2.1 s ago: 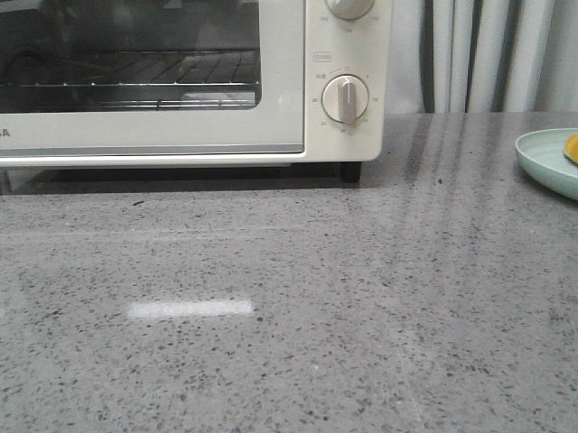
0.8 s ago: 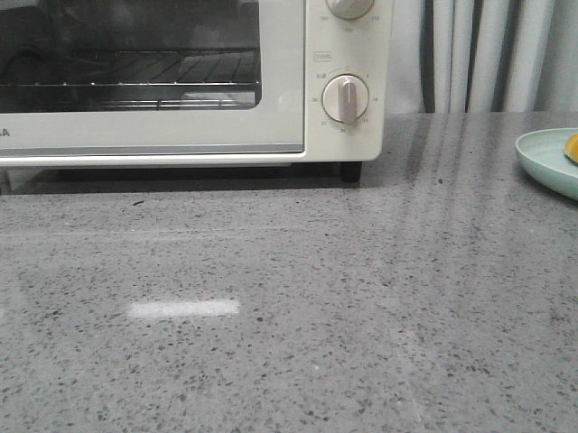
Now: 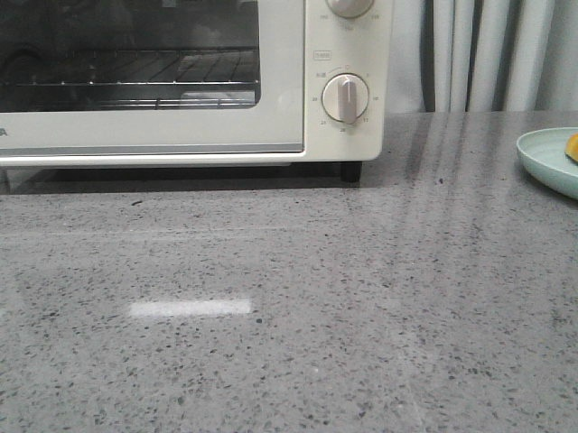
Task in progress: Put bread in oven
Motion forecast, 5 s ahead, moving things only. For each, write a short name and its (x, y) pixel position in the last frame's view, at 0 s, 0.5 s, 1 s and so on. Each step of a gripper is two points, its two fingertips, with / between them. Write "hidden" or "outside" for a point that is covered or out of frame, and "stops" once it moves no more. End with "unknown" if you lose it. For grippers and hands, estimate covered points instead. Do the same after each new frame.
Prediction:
oven door with glass window: (151, 78) (151, 78) (151, 78) (151, 78) (152, 78) (150, 139) (152, 201) (154, 216) stops
left gripper: outside outside outside outside outside (47, 213)/(27, 242) (31, 214)/(14, 239) outside outside outside outside

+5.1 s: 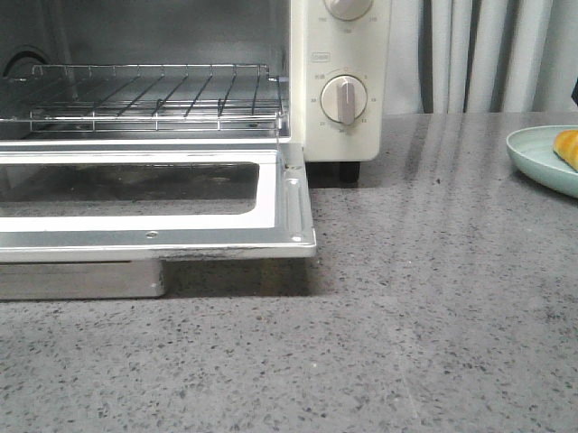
golden croissant: (568, 148) hidden hidden hidden (100, 51) (107, 51) (122, 59) (135, 66) stops

